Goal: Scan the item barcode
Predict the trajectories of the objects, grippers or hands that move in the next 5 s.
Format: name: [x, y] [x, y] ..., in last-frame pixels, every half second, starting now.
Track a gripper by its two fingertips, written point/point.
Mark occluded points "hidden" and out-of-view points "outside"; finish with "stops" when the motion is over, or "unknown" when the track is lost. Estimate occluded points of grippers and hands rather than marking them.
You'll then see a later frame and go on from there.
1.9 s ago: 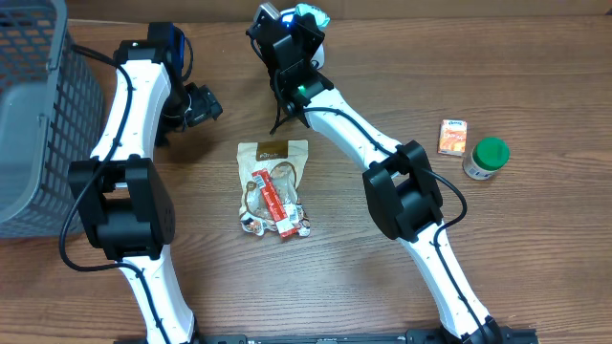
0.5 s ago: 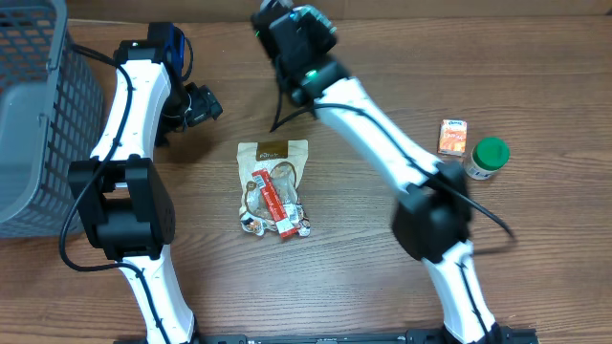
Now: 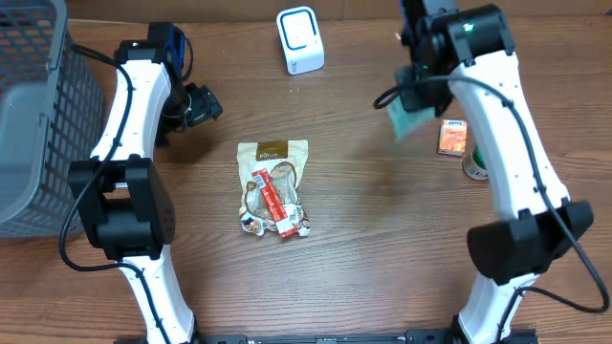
teal packet: [409, 113] [401, 131] [400, 145] [425, 148] [424, 164] [423, 174] [432, 174] stops
robot's right gripper: [424, 101]/[424, 101] [424, 150]/[424, 150] [413, 137]/[413, 137] [441, 148]/[442, 148] [426, 138]/[451, 167] [400, 171]/[405, 173] [415, 180]/[416, 181] [364, 163]/[370, 164] [277, 204]/[285, 200] [256, 176]/[268, 170] [283, 209]/[297, 205]

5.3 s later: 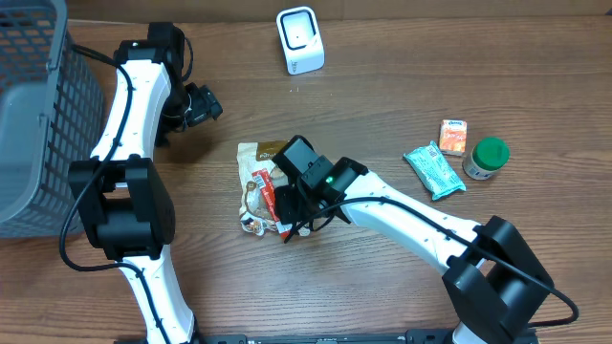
red stick sachet: [274, 203] [274, 203] [274, 203] [273, 203] [291, 198] [309, 193] [320, 190] [320, 191] [324, 190] [330, 188] [330, 188]
robot's right gripper: [278, 214]/[294, 211] [281, 222]/[297, 219] [282, 226]/[297, 222] [281, 228]/[292, 225] [287, 226]/[287, 226] [311, 211]/[311, 211] [326, 202]/[335, 200] [318, 203]/[329, 204] [331, 208]/[343, 210] [341, 200]/[355, 199] [336, 210]/[351, 207]

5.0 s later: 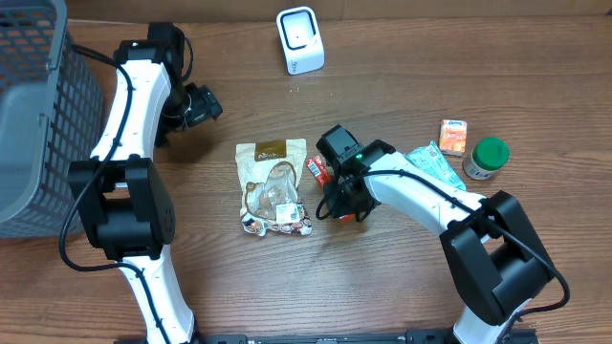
red stick sachet: [330, 188] [322, 183] [315, 178] [314, 145] [319, 95] [323, 44] [327, 26] [331, 26] [325, 25] [324, 31] [324, 37]
robot's right gripper: [336, 210]/[351, 207] [349, 212]/[349, 212] [335, 196]/[335, 196] [332, 238]/[332, 238] [329, 202]/[329, 202] [361, 63]/[361, 63] [354, 34]/[354, 34] [351, 29]/[351, 29] [348, 29]/[348, 29] [344, 50]/[344, 50] [338, 55]/[338, 55]

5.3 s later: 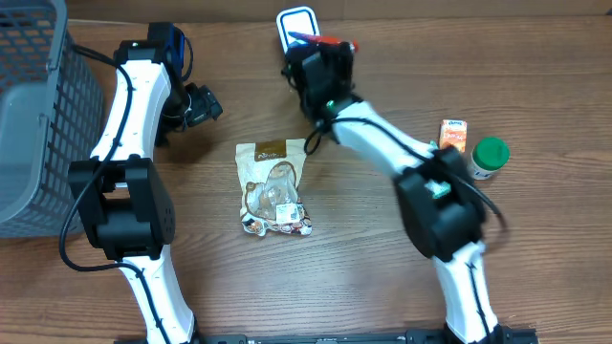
red stick sachet: [323, 41] [377, 103] [424, 148] [438, 157] [438, 157] [438, 157] [438, 157] [438, 157] [438, 157] [438, 157] hidden
beige snack pouch with clear window: [273, 187] [273, 187] [273, 187] [273, 187] [273, 187] [281, 185] [325, 180] [336, 178] stops
robot's right gripper: [348, 48]/[348, 48] [386, 127]/[386, 127] [432, 166]/[438, 165] [389, 154]/[414, 152] [284, 145]/[312, 139] [279, 174]/[306, 166] [346, 177]/[377, 178] [347, 164]/[385, 165] [345, 172]/[380, 170] [345, 180]/[377, 178] [361, 186]/[363, 186]

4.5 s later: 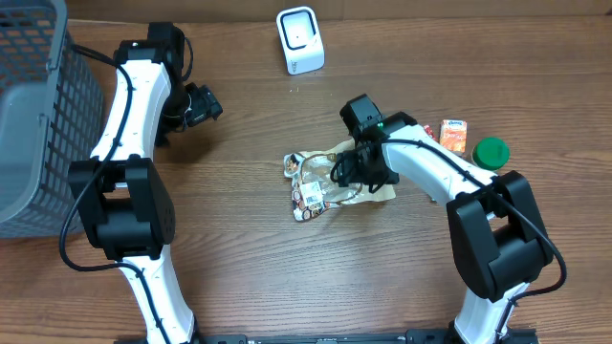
beige snack pouch with clear window: [337, 178] [334, 175] [317, 167] [317, 169] [340, 172] [344, 167] [342, 70] [304, 2] hidden hidden [310, 5]
robot's right gripper: [345, 180]/[377, 178] [361, 186]/[363, 186] [340, 169]/[345, 169] [331, 174]/[336, 174] [363, 175]/[367, 176] [372, 171]/[375, 171] [375, 75]/[381, 74] outside outside outside [318, 12]/[323, 9]

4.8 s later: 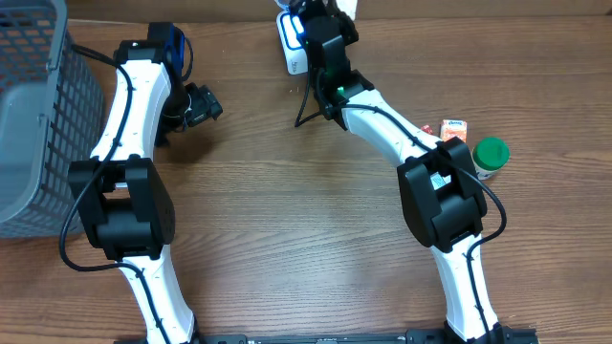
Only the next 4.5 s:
beige snack pouch with clear window: [314, 2] [305, 9] [293, 15] [286, 20] [302, 41] [367, 129] [388, 152] [384, 152] stops
robot's right gripper: [326, 6]/[331, 3] [311, 22]/[317, 19] [298, 33]/[303, 30] [294, 36]/[300, 33] [322, 31]/[328, 27] [395, 135]/[401, 133] [409, 152]/[413, 149] [391, 139]/[431, 115] stops

